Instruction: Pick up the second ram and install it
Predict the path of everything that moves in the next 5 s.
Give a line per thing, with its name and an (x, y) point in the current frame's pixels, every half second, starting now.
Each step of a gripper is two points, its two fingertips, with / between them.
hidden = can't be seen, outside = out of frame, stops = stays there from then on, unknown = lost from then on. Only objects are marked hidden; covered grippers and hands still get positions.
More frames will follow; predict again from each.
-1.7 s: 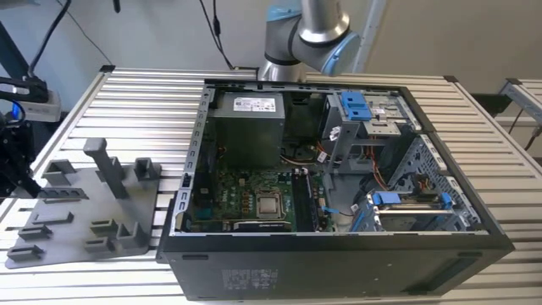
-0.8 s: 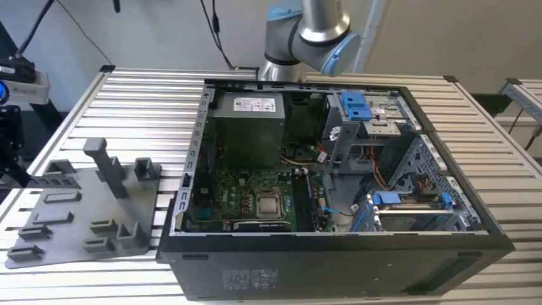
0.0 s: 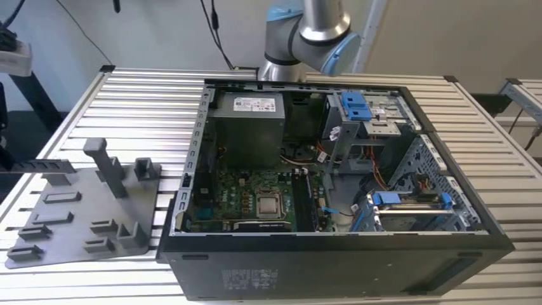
black RAM stick: (20, 167) (14, 160) (8, 153) (1, 145) (0, 144) (1, 144) (3, 144) (7, 144) (12, 143) (17, 143) (27, 143)
gripper: (4, 165)/(2, 167) outside outside outside outside outside outside outside outside (3, 141)/(1, 144) (14, 141)/(11, 144)

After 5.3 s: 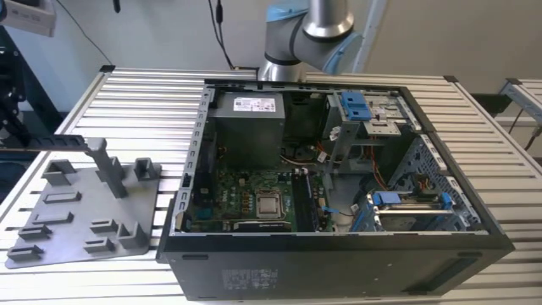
black RAM stick: (33, 143) (47, 143) (61, 143) (77, 143) (93, 142) (111, 142) (128, 142) (146, 142) (164, 142) (182, 142) (199, 142)
gripper: (21, 141)/(19, 144) (35, 141)/(33, 144) (51, 141)/(49, 144) (68, 141)/(67, 144) (86, 141)/(84, 144) (103, 141)/(102, 144) (122, 141)/(120, 144) (139, 141)/(138, 144) (158, 141)/(157, 144) (176, 141)/(175, 144) (195, 141)/(194, 144)

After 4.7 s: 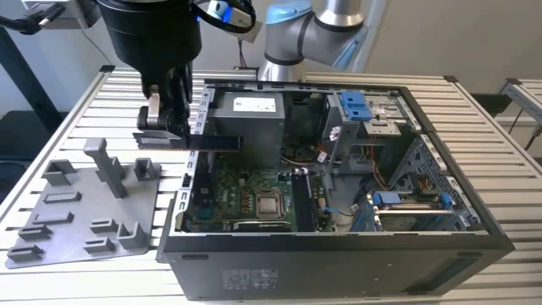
black RAM stick: (189, 142) (206, 142) (224, 142) (242, 142) (259, 141) (277, 141) (295, 141) (312, 141) (327, 141) (340, 141) (340, 140)
gripper: (183, 141)/(183, 144) (202, 141)/(201, 144) (220, 141)/(219, 144) (238, 141)/(237, 144) (255, 141)/(255, 144) (273, 141)/(273, 144) (290, 141)/(290, 144) (307, 141)/(307, 144) (324, 141)/(325, 144) (334, 141)/(335, 144) (334, 141)/(335, 144)

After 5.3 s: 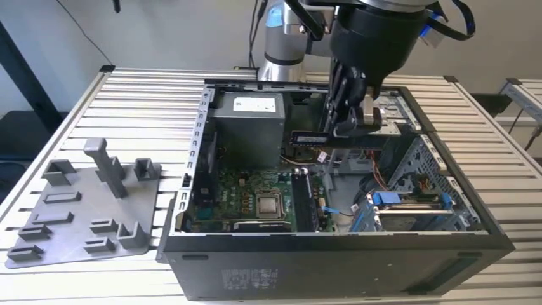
black RAM stick: (340, 140) (339, 134) (336, 128) (334, 121) (332, 116) (330, 110) (328, 104) (327, 99) stops
gripper: (334, 139)/(334, 142) (332, 133)/(332, 135) (329, 126)/(330, 128) (327, 119)/(328, 122) (325, 113)/(326, 115) (323, 108)/(324, 110) (322, 102)/(322, 104) (320, 97)/(320, 99) stops

